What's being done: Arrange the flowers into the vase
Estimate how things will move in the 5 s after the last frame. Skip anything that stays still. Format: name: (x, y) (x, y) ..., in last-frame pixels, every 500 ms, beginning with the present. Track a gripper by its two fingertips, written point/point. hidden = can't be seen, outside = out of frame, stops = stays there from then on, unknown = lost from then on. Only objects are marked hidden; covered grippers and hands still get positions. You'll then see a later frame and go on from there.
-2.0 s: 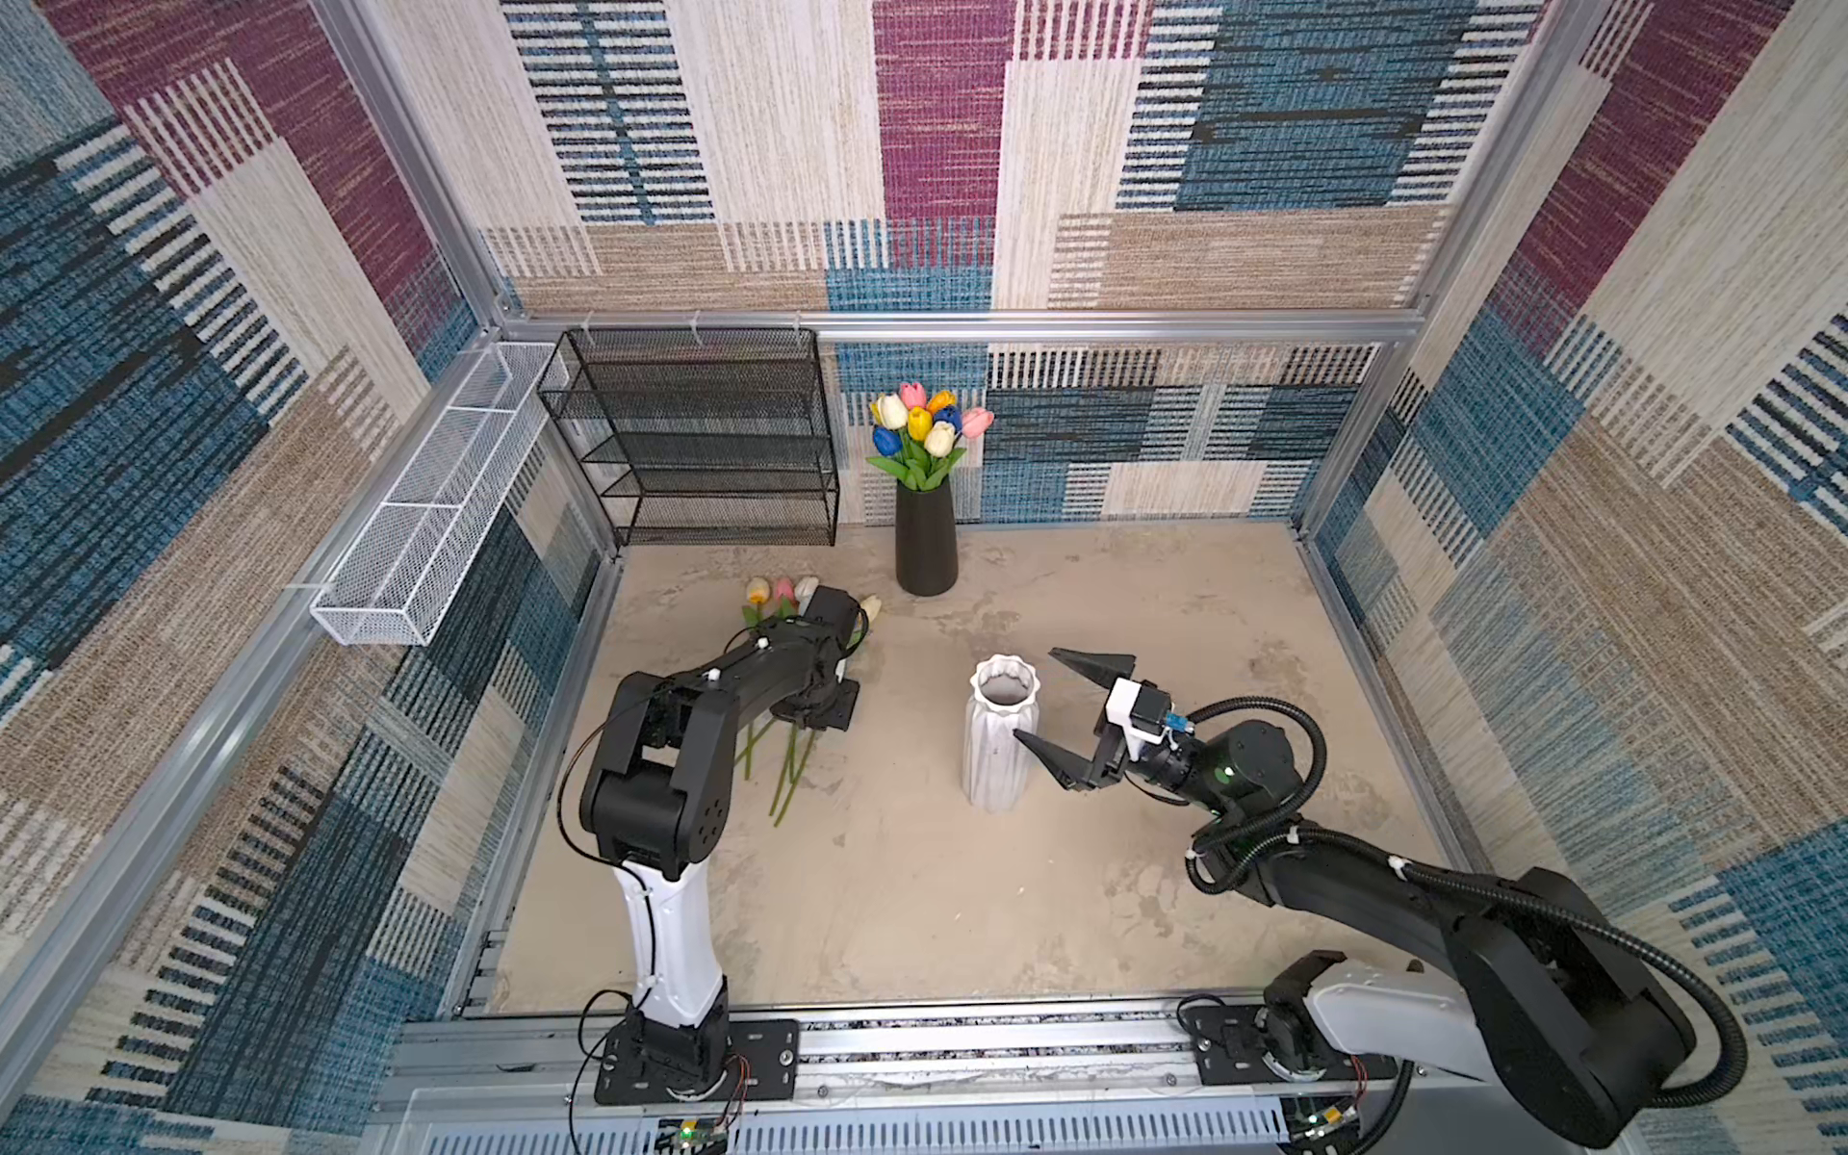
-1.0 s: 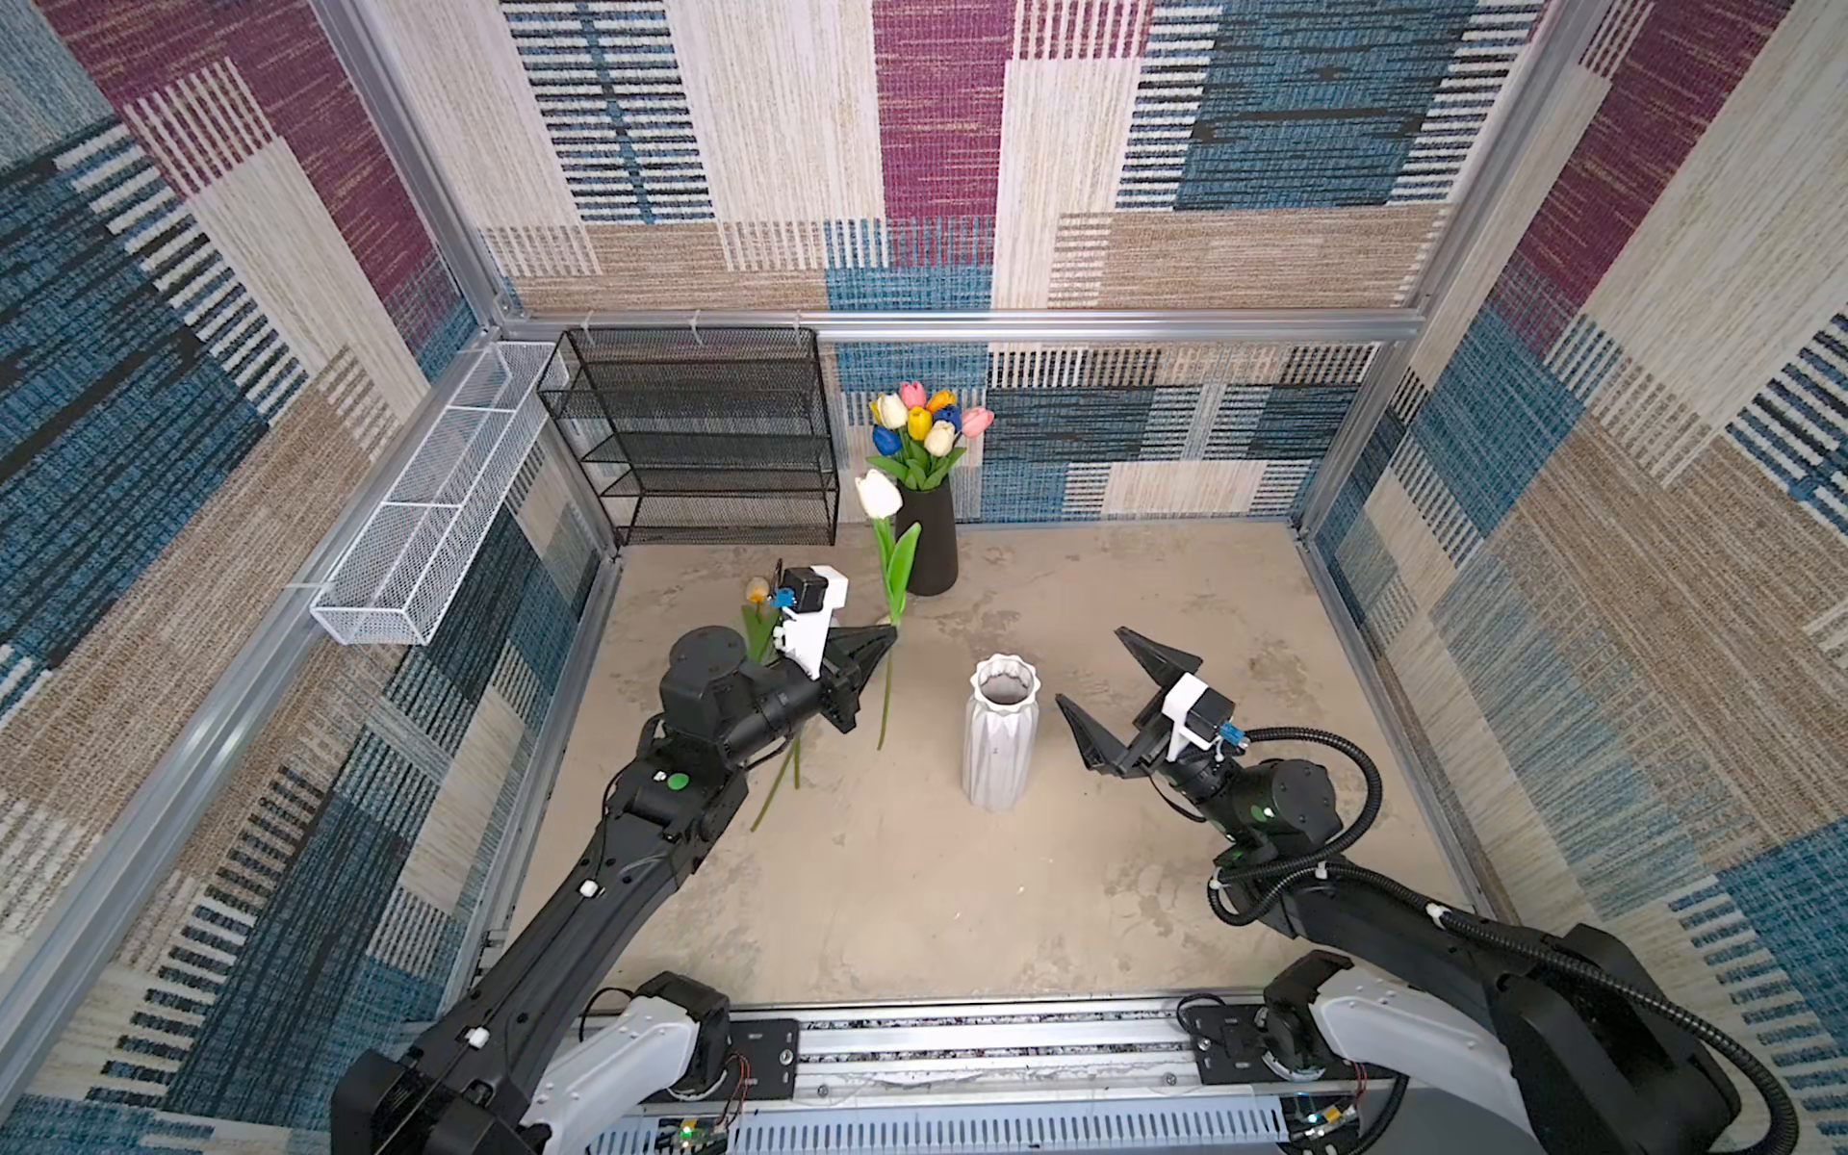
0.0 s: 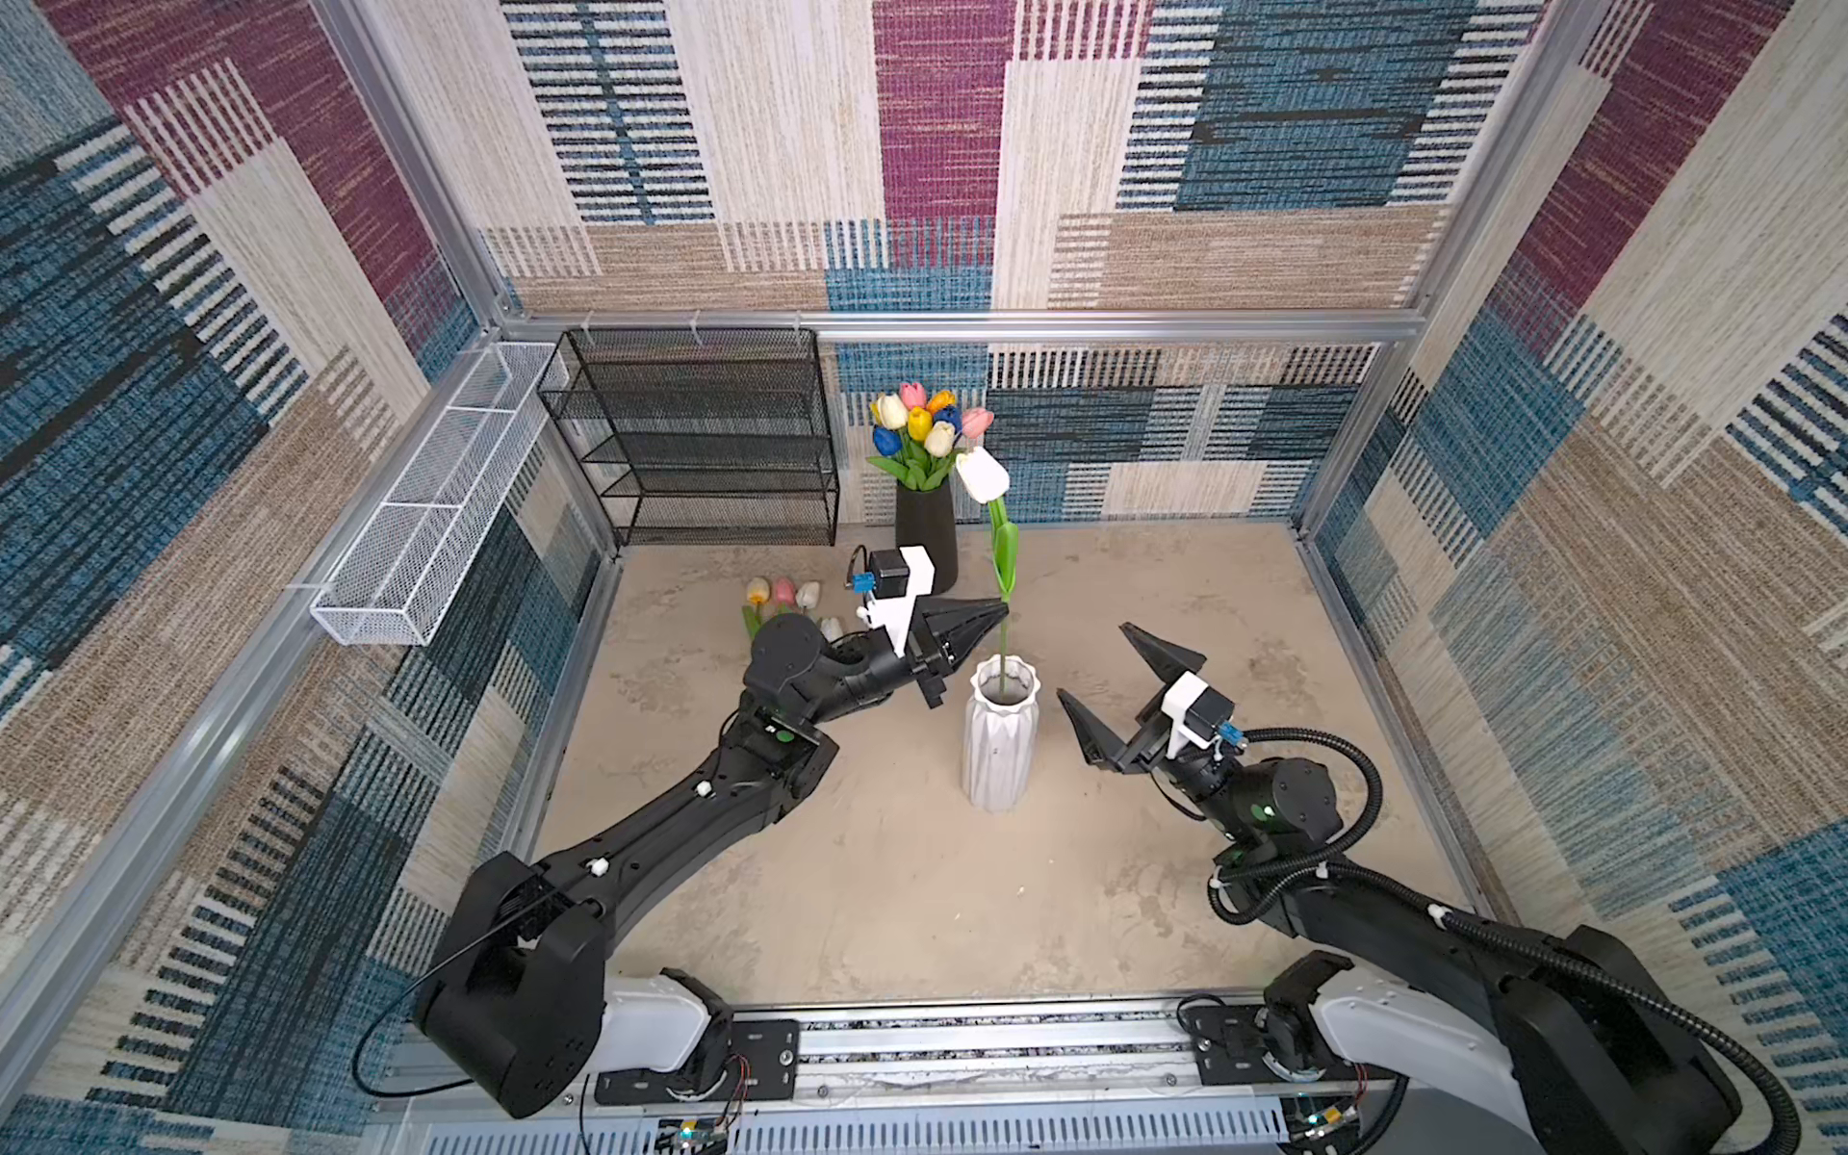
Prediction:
cream white tulip: (996, 554) (1011, 672) (1013, 687) stops
white tulip: (800, 713) (800, 713) (800, 713) (800, 713) (800, 713) (802, 716) (803, 716) (809, 716) (819, 682) (869, 615) (944, 544)
robot's left gripper: (1005, 607)/(1006, 608) (1013, 671)/(1027, 696) (933, 647)/(978, 711) (779, 636)/(808, 639) (799, 711)/(824, 714) (812, 728)/(814, 728) (811, 695)/(820, 696) (804, 738)/(827, 742) (814, 730)/(816, 731) (869, 646)/(871, 647) (974, 606)/(975, 608)

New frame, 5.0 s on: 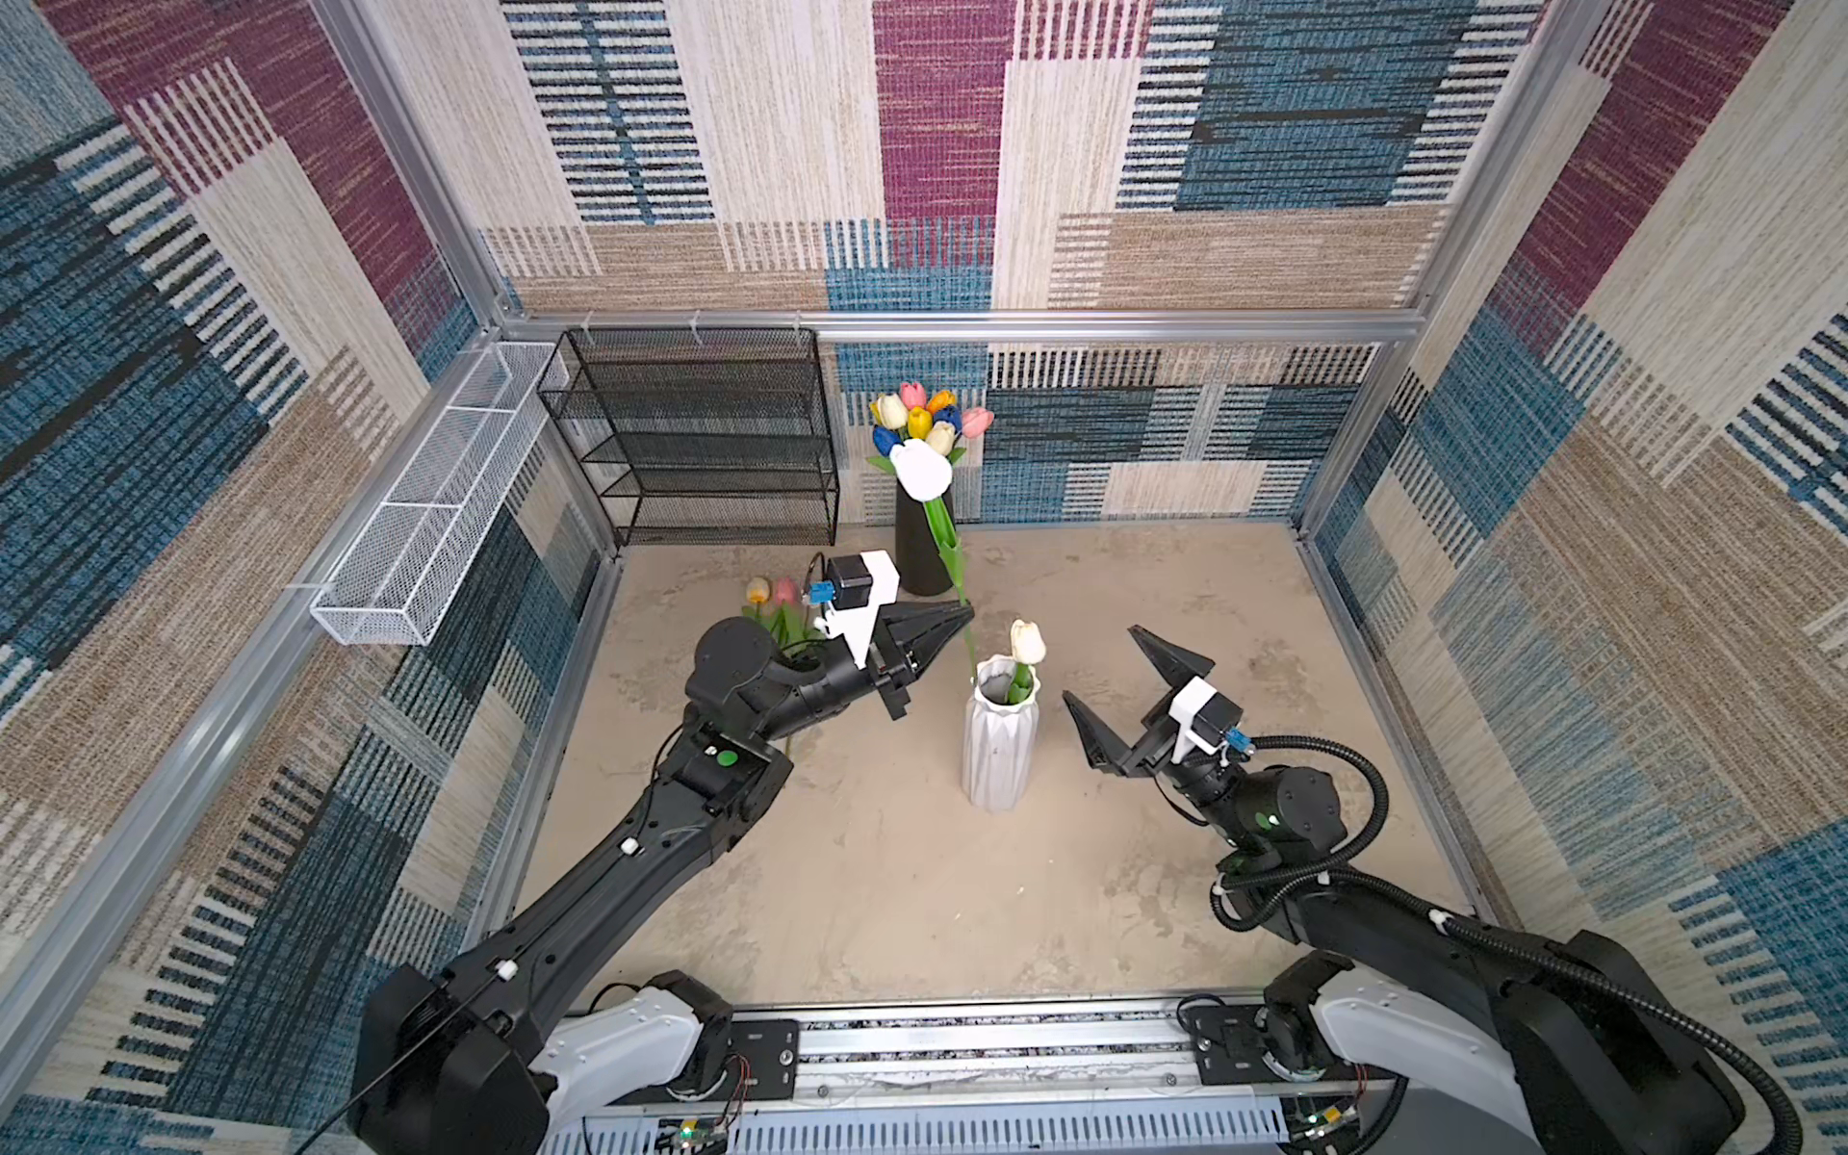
white tulip: (941, 543) (982, 559) (990, 602) (996, 646) (999, 667) stops
white tulip with spreading leaves: (797, 676) (797, 676) (797, 676) (797, 676) (798, 675) (799, 674) (805, 666) (843, 615) (899, 577) (971, 550) (995, 562)
robot's left gripper: (969, 607)/(971, 609) (999, 617)/(1000, 619) (993, 659)/(1009, 685) (917, 640)/(956, 681) (777, 665)/(802, 666) (785, 690)/(806, 691) (798, 693)/(800, 693) (819, 661)/(822, 661) (920, 613)/(922, 616) (987, 597)/(989, 600) (1000, 612)/(1002, 615)

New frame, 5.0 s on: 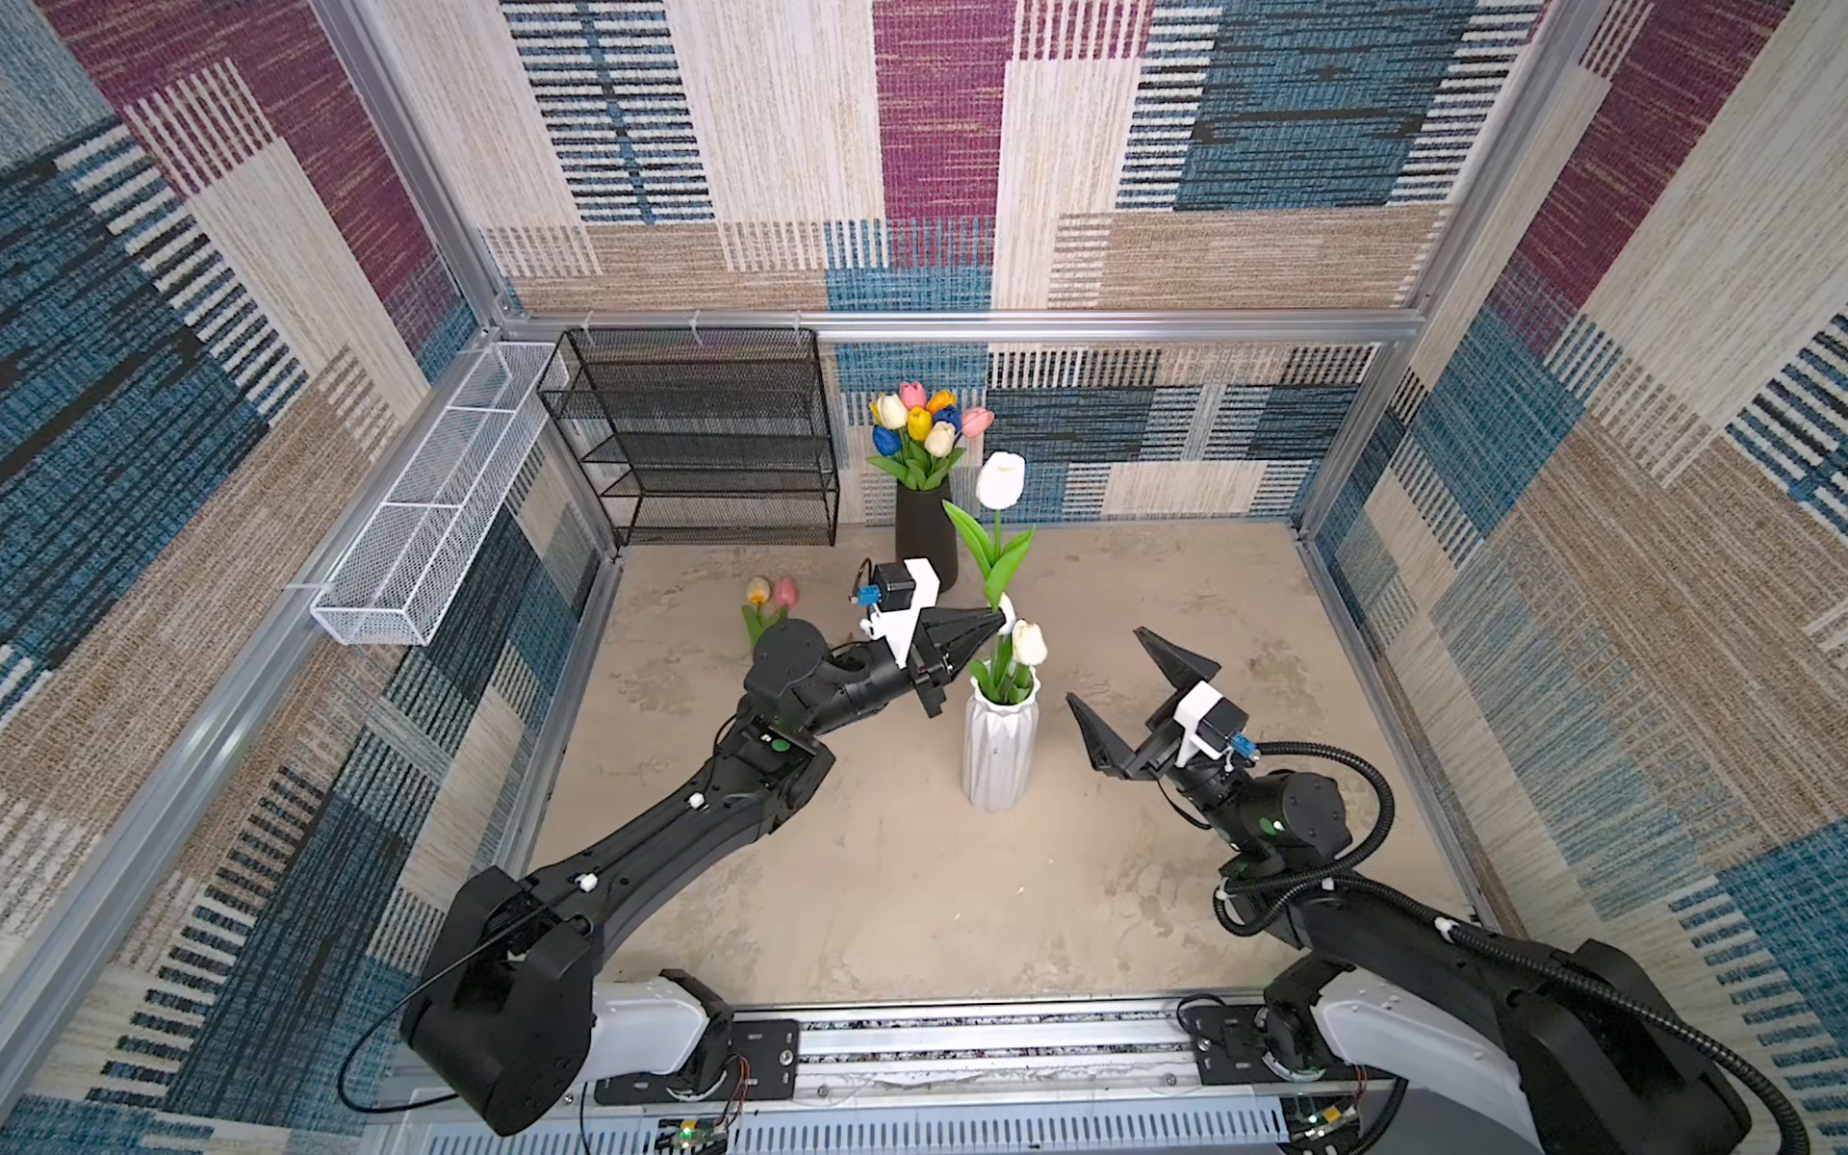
white tulip with spreading leaves: (996, 563) (1012, 623) (1005, 690) stops
pale yellow tulip: (820, 687) (820, 687) (820, 687) (820, 687) (823, 689) (828, 693) (854, 649) (881, 596) stops
robot's left gripper: (1001, 614)/(1003, 617) (1003, 654)/(1012, 668) (957, 656)/(975, 678) (802, 636)/(842, 643) (795, 696)/(825, 707) (819, 709)/(819, 709) (860, 671)/(861, 671) (884, 655)/(885, 655) stops
robot's right gripper: (1071, 695)/(1136, 633) (1067, 696)/(1132, 634) (1064, 694)/(1129, 632) (1062, 696)/(1125, 633) (1064, 695)/(1129, 631) (1070, 697)/(1135, 633) (1072, 684)/(1141, 625) (1027, 673)/(1079, 603) (1007, 690)/(1045, 621) (987, 671)/(1016, 613) (986, 664)/(1001, 633)

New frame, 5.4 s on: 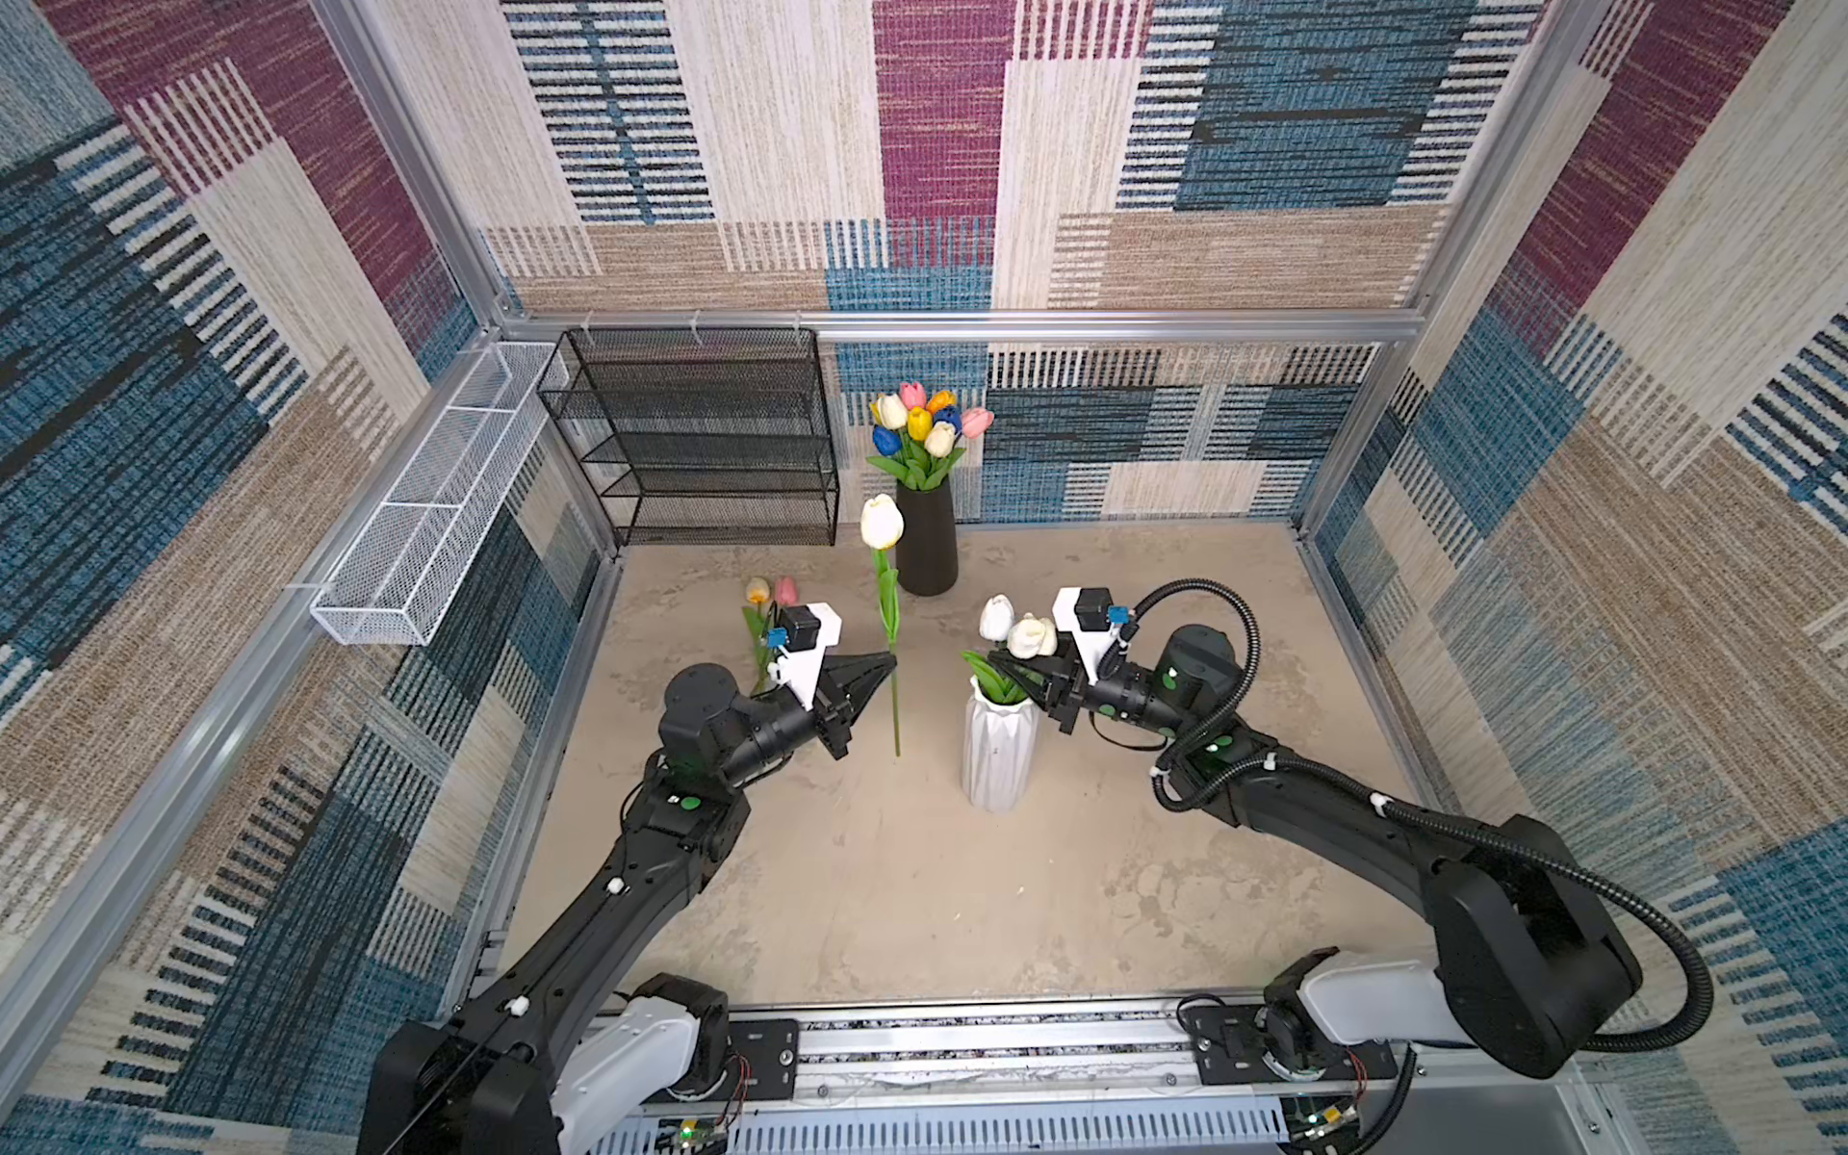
pale yellow tulip: (886, 601) (905, 578) (939, 550) (957, 532) (977, 579) (956, 609) (964, 632) (970, 635) (970, 635) (975, 642) (985, 664)
yellow-cream tulip: (759, 670) (759, 670) (759, 670) (759, 670) (759, 670) (759, 670) (759, 670) (759, 670) (759, 670) (762, 663) (780, 603)
robot's left gripper: (893, 659)/(894, 660) (913, 637)/(914, 638) (944, 600)/(945, 601) (973, 582)/(975, 583) (982, 617)/(990, 628) (936, 638)/(961, 663) (886, 656)/(933, 688) (737, 685)/(775, 681) (753, 708)/(773, 706) (762, 704)/(764, 704) (788, 671)/(790, 671)

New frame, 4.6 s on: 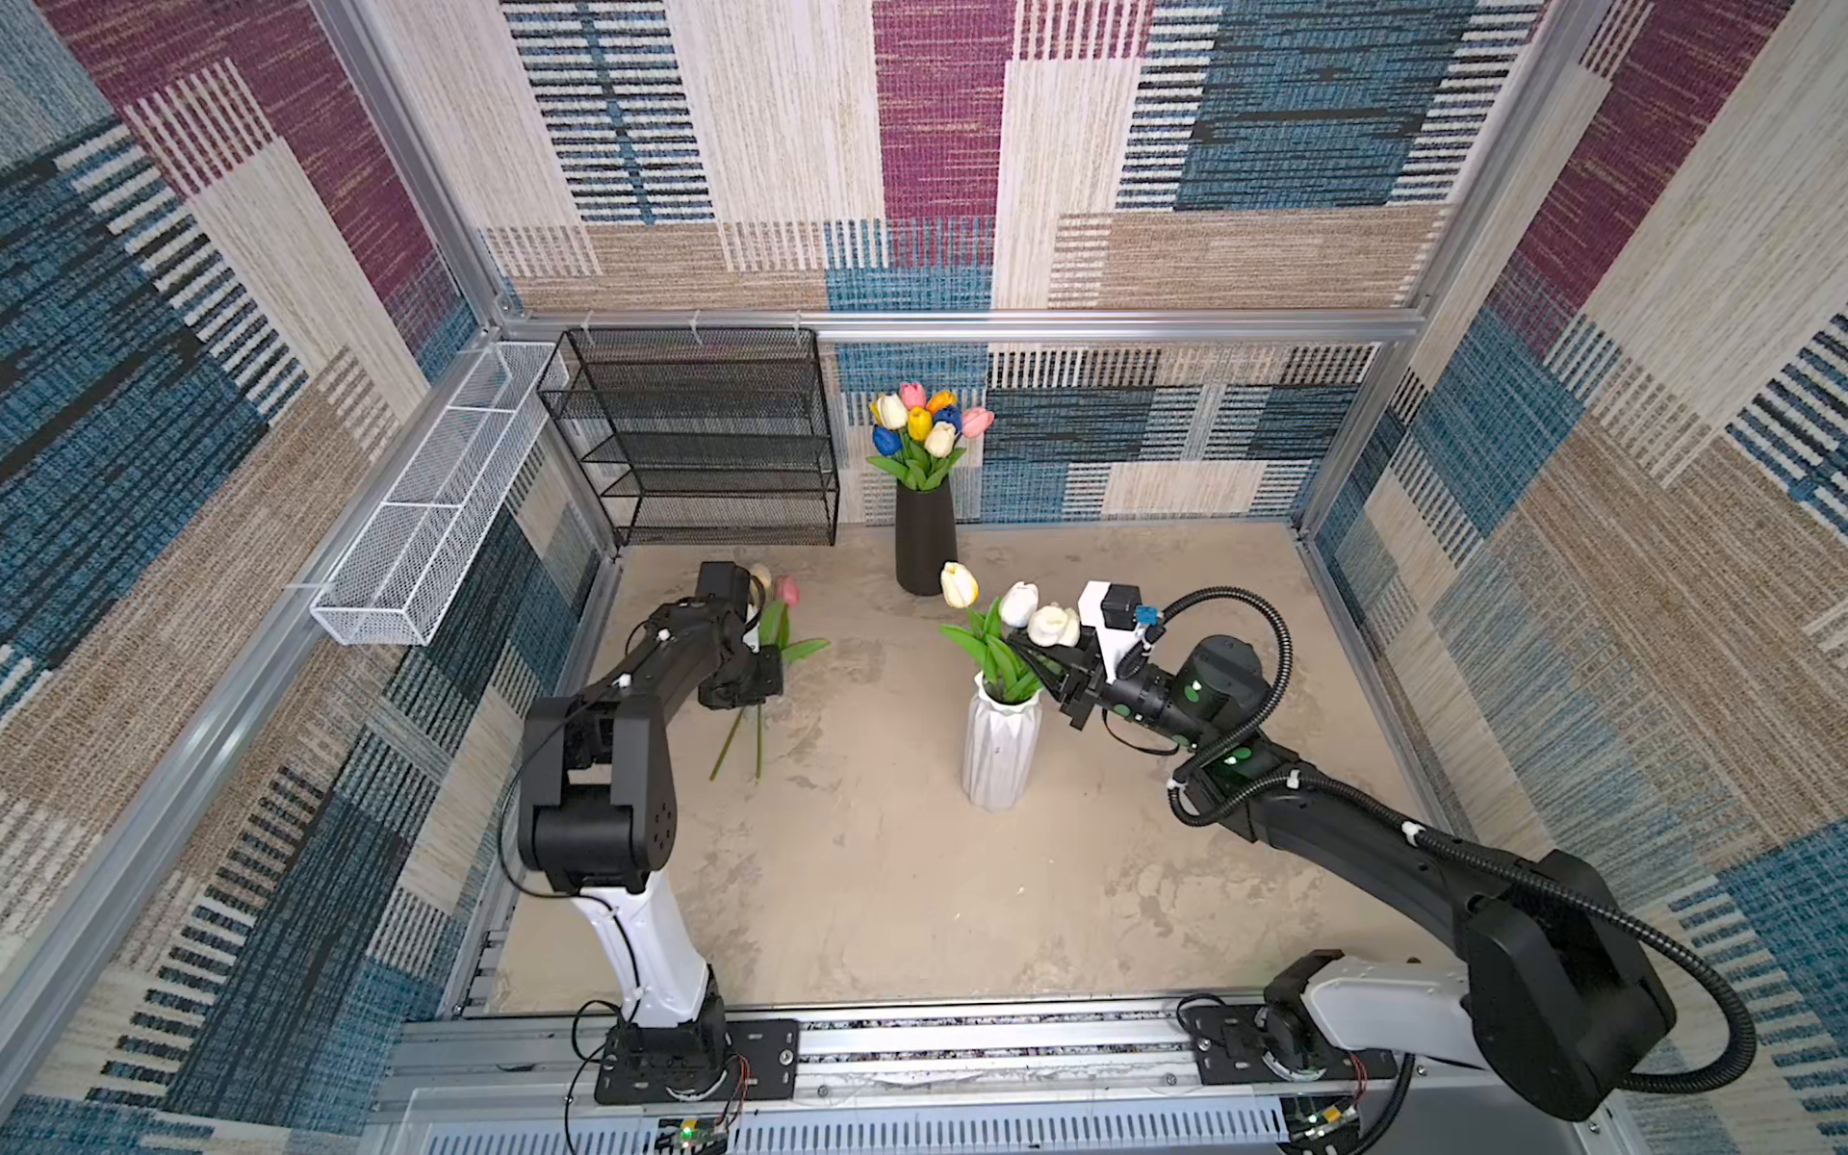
yellow-cream tulip: (762, 661) (802, 599) (908, 573) (971, 547) (977, 565) (983, 583) (989, 614) (996, 679) stops
robot's left gripper: (762, 695)/(764, 695) (813, 666)/(815, 666) (920, 656)/(921, 658) (987, 619)/(988, 621) (995, 619)/(996, 621) (991, 641)/(992, 643) (983, 652)/(1002, 681) (925, 665)/(955, 697) (775, 658)/(820, 660) (744, 711)/(782, 714) (730, 703)/(763, 706)

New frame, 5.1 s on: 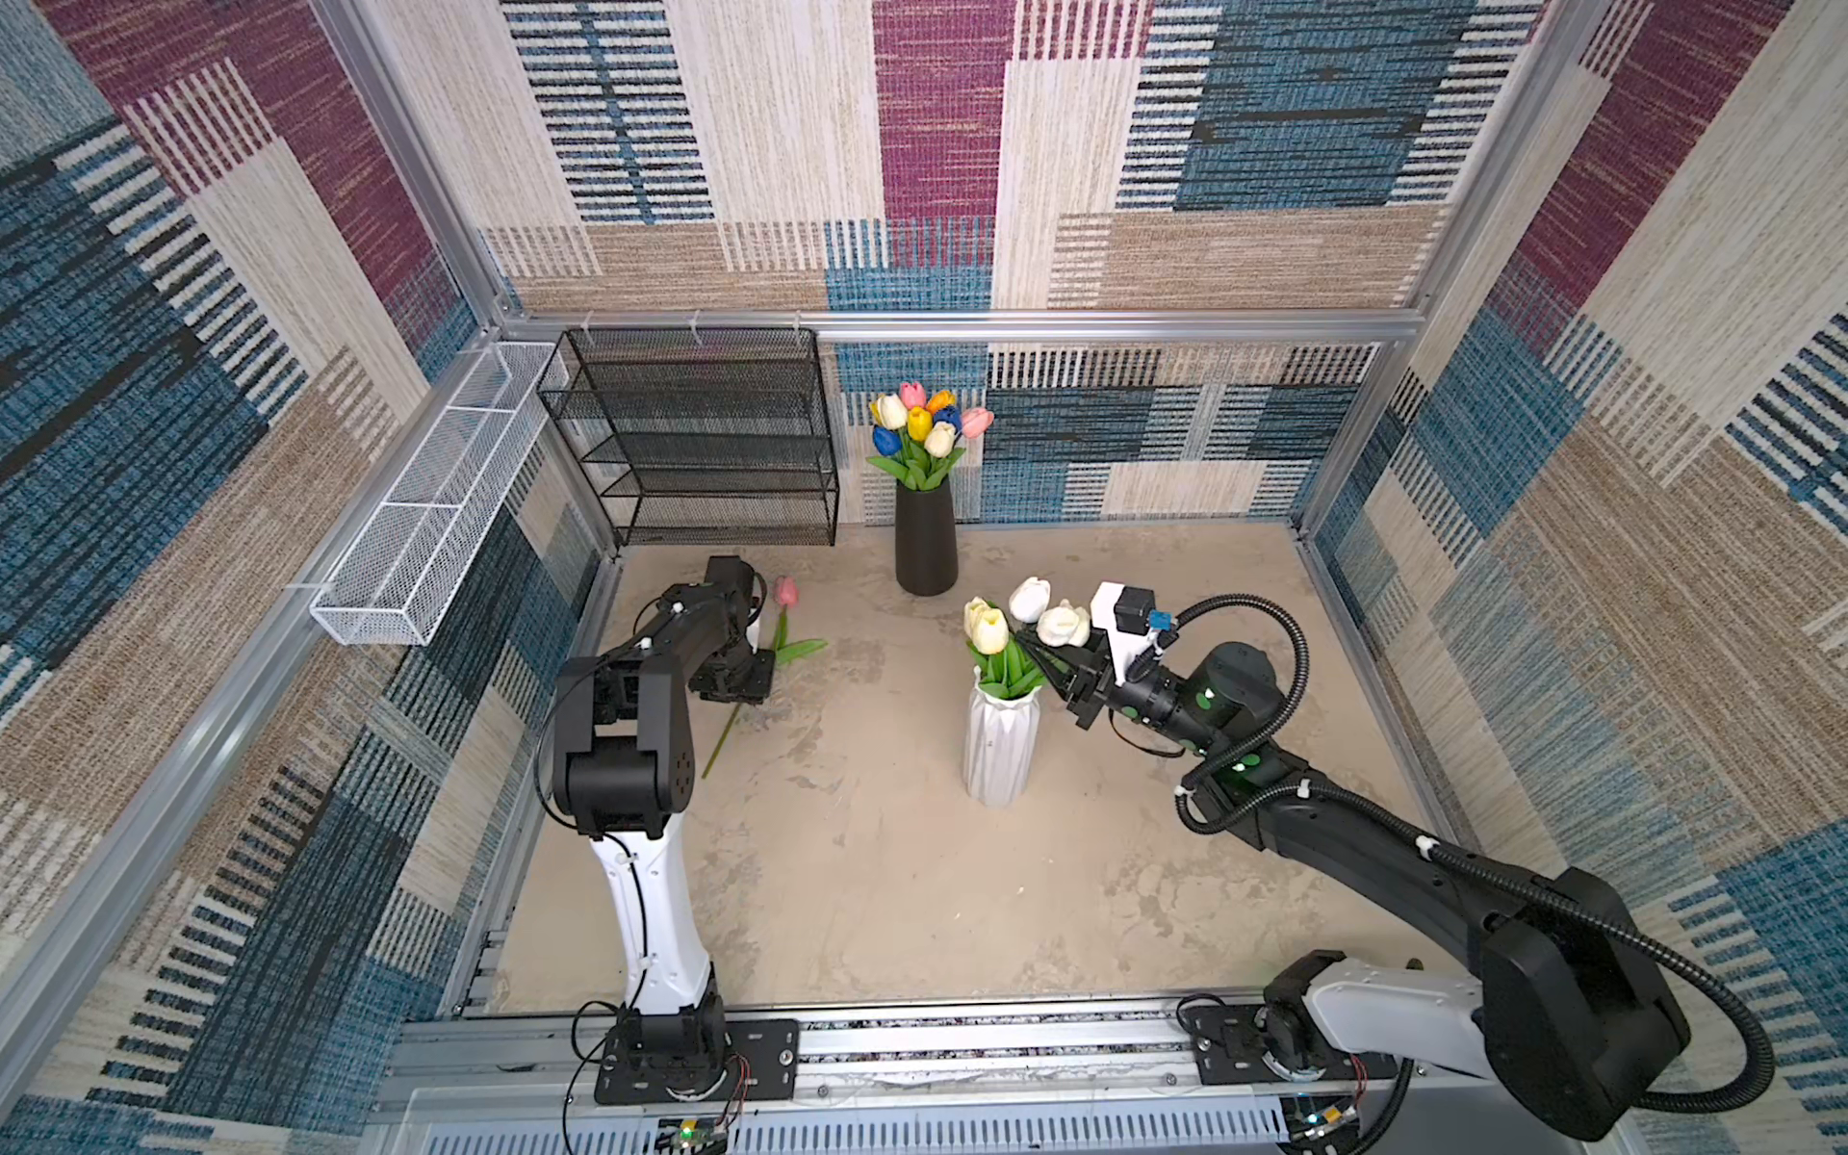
white tulip with spreading leaves: (1025, 673) (1024, 666) (1021, 652) (1019, 647) (1021, 647) (1023, 649) (1025, 650) (1024, 649) stops
pink tulip: (765, 667) (777, 648) (839, 608) (946, 590) (1041, 580) (1046, 586) (1080, 624) (1146, 707) (1156, 766) (1168, 761) (1178, 751)
robot's left gripper: (733, 700)/(758, 703) (757, 711)/(759, 711) (846, 664)/(848, 665) (967, 677)/(968, 679) (1027, 624)/(1029, 626) (1023, 615)/(1024, 617) (1023, 652)/(1026, 658) (1008, 647)/(1020, 663) (1004, 665)/(1034, 723) (1058, 666)/(1077, 724) (1068, 673)/(1075, 697)

